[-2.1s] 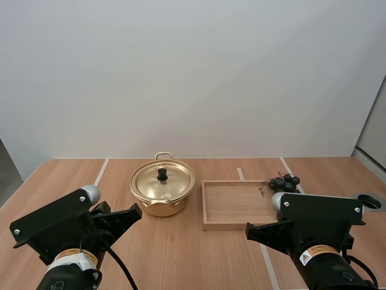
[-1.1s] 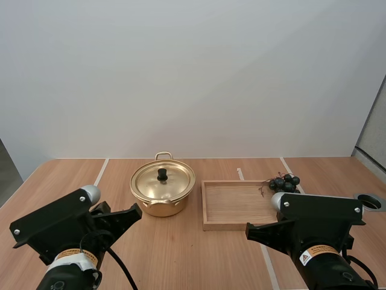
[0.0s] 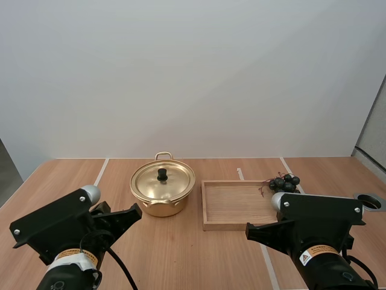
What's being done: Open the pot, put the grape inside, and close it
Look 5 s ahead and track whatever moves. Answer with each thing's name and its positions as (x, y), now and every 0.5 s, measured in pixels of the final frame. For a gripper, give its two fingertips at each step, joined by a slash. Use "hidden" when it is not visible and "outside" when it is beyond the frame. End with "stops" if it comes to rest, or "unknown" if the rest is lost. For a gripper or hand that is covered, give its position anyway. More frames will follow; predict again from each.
robot's left gripper: (105, 209)/(105, 209) (106, 192)/(106, 192) (97, 149)/(97, 149) (80, 84)/(80, 84) (83, 72)/(83, 72) (65, 67)/(110, 82) (109, 101)/(142, 116) (144, 124)/(170, 134) (157, 149)/(179, 160) (154, 165)/(175, 176) (154, 168)/(175, 179)
robot's right gripper: (283, 214)/(283, 214) (284, 212)/(284, 212) (298, 156)/(298, 156) (290, 133)/(290, 133) (292, 98)/(292, 98) (273, 95)/(312, 89) (273, 95)/(313, 89) (273, 97)/(312, 90) (273, 101)/(311, 94) stops

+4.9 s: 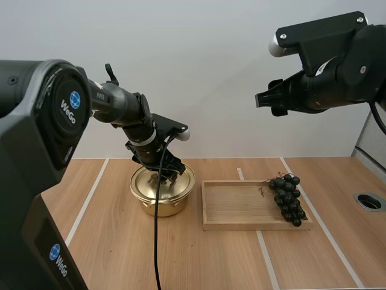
gold pot lid with black knob: (163, 180) (162, 181) (154, 126) (144, 70) (128, 25) (126, 25) stops
bunch of dark grapes: (288, 198) (288, 198) (288, 198) (288, 198) (288, 198) (288, 198) (288, 198) (288, 198) (288, 197) (289, 197) (289, 177)
robot's left gripper: (154, 169)/(175, 179) (161, 172)/(169, 176) (157, 148)/(165, 152) (140, 47)/(152, 53) (119, 7)/(134, 15) stops
robot's right gripper: (273, 101)/(311, 95) (273, 101)/(311, 95) (272, 107)/(310, 100) (266, 142)/(297, 136) (264, 166)/(292, 162) (269, 176)/(296, 172) (269, 186)/(296, 182) (270, 189)/(297, 185) (270, 195)/(296, 190) (276, 194)/(289, 191) (276, 188)/(289, 186)

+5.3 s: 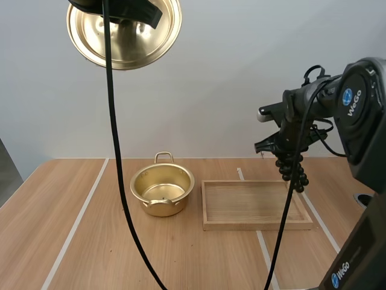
gold pot lid with black knob: (124, 22) (120, 4) hidden hidden hidden hidden hidden hidden hidden hidden hidden
bunch of dark grapes: (289, 162) (270, 118) (211, 109) (179, 117) (155, 127) (143, 138) (148, 152) (152, 166) (155, 178) (160, 183) (164, 184)
robot's left gripper: (116, 2)/(131, 11) outside outside outside outside outside outside outside stops
robot's right gripper: (279, 155)/(292, 153) (267, 117)/(281, 116) (202, 100)/(214, 98) (158, 107)/(170, 104) (141, 128)/(153, 125) (128, 131)/(138, 128) (138, 147)/(147, 143) (143, 165)/(152, 161) (149, 182)/(158, 178) (157, 190)/(166, 185) (166, 191)/(175, 186)

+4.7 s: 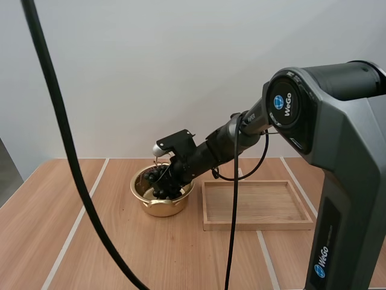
robot's left gripper: outside outside outside outside outside outside outside outside outside outside (128, 42)/(141, 47)
robot's right gripper: (161, 190)/(170, 185) (167, 192)/(175, 186) (164, 196)/(172, 191) (164, 197)/(172, 191) (156, 202)/(173, 191) (155, 192)/(173, 180) (154, 189)/(172, 177) (151, 181)/(170, 169) (154, 147)/(175, 134) (232, 100)/(258, 92) (263, 90)/(293, 88)

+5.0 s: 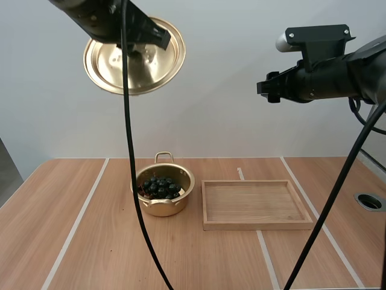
gold pot lid with black knob: (134, 56) (147, 119) (153, 144) (157, 159) (158, 170) (158, 176) (160, 179) stops
robot's left gripper: (128, 42)/(141, 47) (143, 108)/(153, 112) (151, 134)/(161, 137) (156, 148)/(165, 151) (156, 162)/(165, 165) (156, 164)/(165, 167) (157, 172)/(166, 175) (162, 172)/(170, 174) (162, 170)/(170, 173) (155, 168)/(176, 176) (155, 147)/(178, 156)
robot's right gripper: (263, 90)/(293, 88) (256, 94)/(286, 95) (260, 94)/(281, 95) (271, 94)/(271, 94) (271, 94)/(271, 94) (271, 94)/(271, 94) (270, 94)/(270, 94) (270, 93)/(270, 93) (268, 95)/(268, 95) stops

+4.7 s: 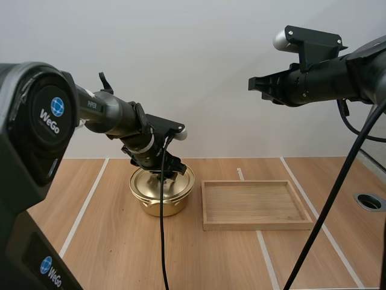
robot's left gripper: (153, 168)/(176, 177) (149, 103)/(174, 114) (123, 19)/(155, 36) (124, 0)/(125, 0) outside (90, 46)/(90, 46) (70, 137)/(71, 137) (94, 176)/(94, 176) (101, 199)/(101, 199) (98, 207)/(98, 207) (97, 207)/(97, 207)
robot's right gripper: (266, 94)/(266, 94) (266, 94)/(266, 94) (265, 94)/(265, 94) (264, 93)/(264, 93) (246, 76)/(247, 76) (277, 81)/(278, 81) (282, 144)/(282, 144) (280, 184)/(280, 184) (278, 204)/(278, 204) (276, 215)/(276, 215) (276, 215)/(276, 215)

